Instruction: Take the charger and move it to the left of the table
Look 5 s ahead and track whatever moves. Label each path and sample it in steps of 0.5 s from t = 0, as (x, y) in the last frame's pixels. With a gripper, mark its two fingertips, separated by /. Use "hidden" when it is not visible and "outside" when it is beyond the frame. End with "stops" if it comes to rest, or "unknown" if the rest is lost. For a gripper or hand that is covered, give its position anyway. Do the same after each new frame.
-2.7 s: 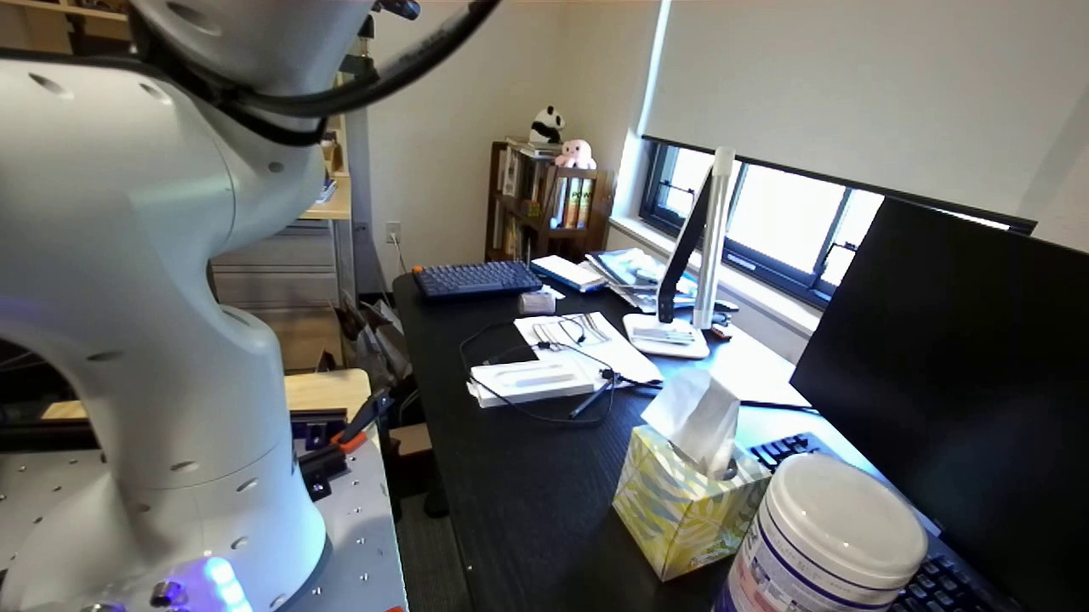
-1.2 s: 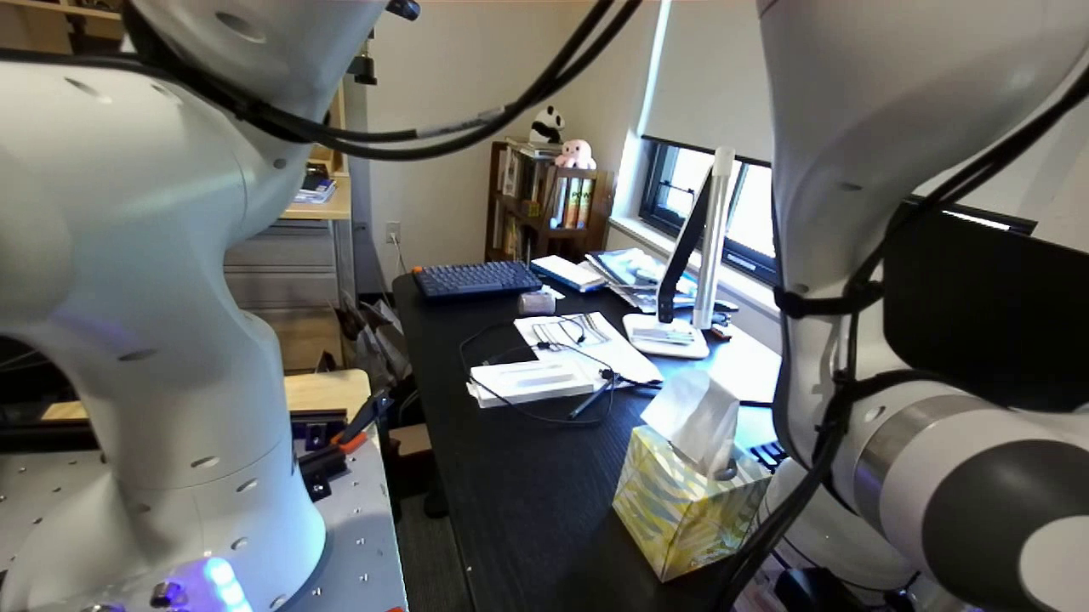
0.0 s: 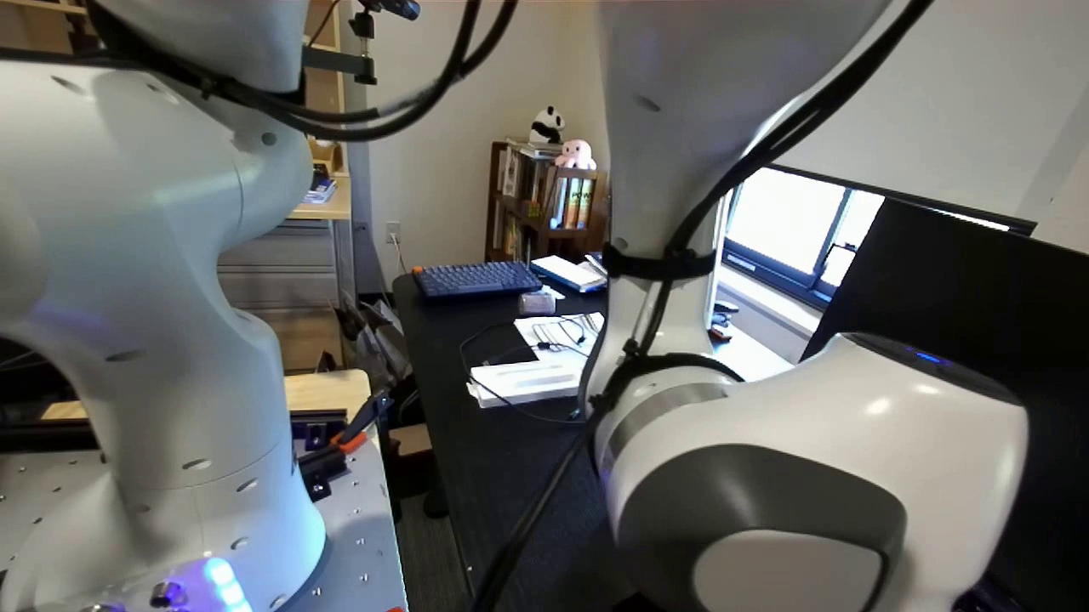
white charger with cable: hidden hidden hidden (622, 594) (593, 521) (558, 459) (518, 425) (519, 421) (547, 417) (566, 384) (575, 372)
yellow patterned tissue box: hidden hidden (679, 477) (679, 471) (681, 464) (683, 447) stops
gripper: outside outside outside outside/(615, 589) (615, 522)/(584, 508) (576, 457)/(548, 451) (528, 420)/(501, 416) (530, 416)/(504, 410) (576, 434)/(549, 426) (598, 385)/(570, 380) (594, 374)/(567, 370)

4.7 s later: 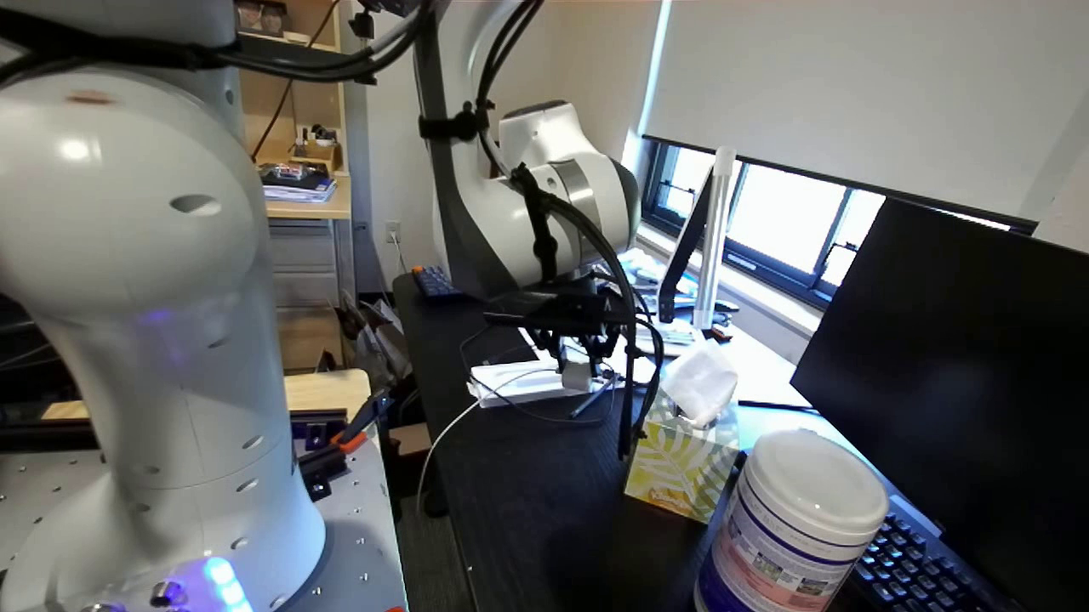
white charger with cable: (575, 369) (574, 369) (553, 299) hidden hidden hidden hidden hidden hidden hidden (588, 116)
gripper: (594, 374)/(567, 370) (592, 377)/(565, 373) (568, 294)/(543, 295) (597, 187)/(573, 192) (660, 0)/(635, 16) outside outside outside outside (667, 23)/(646, 32) (595, 118)/(572, 121)

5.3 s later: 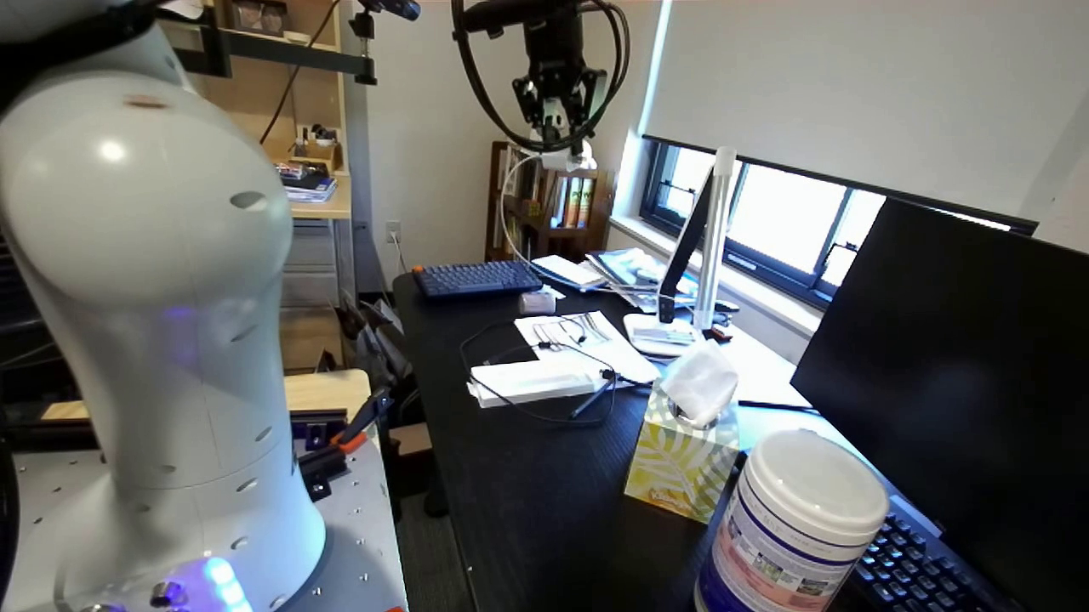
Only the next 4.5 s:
white charger with cable: (561, 155) (580, 191) (555, 204) (565, 208) (608, 237) (631, 250) (639, 281) (638, 311) (637, 322) (639, 325)
gripper: (577, 154)/(553, 154) (601, 194)/(576, 193) (573, 205)/(548, 202) (579, 208)/(556, 204) (626, 239)/(608, 233) (646, 259)/(629, 253) (655, 284)/(641, 277) (641, 327)/(630, 318) (654, 330)/(639, 317) (659, 327)/(637, 309)

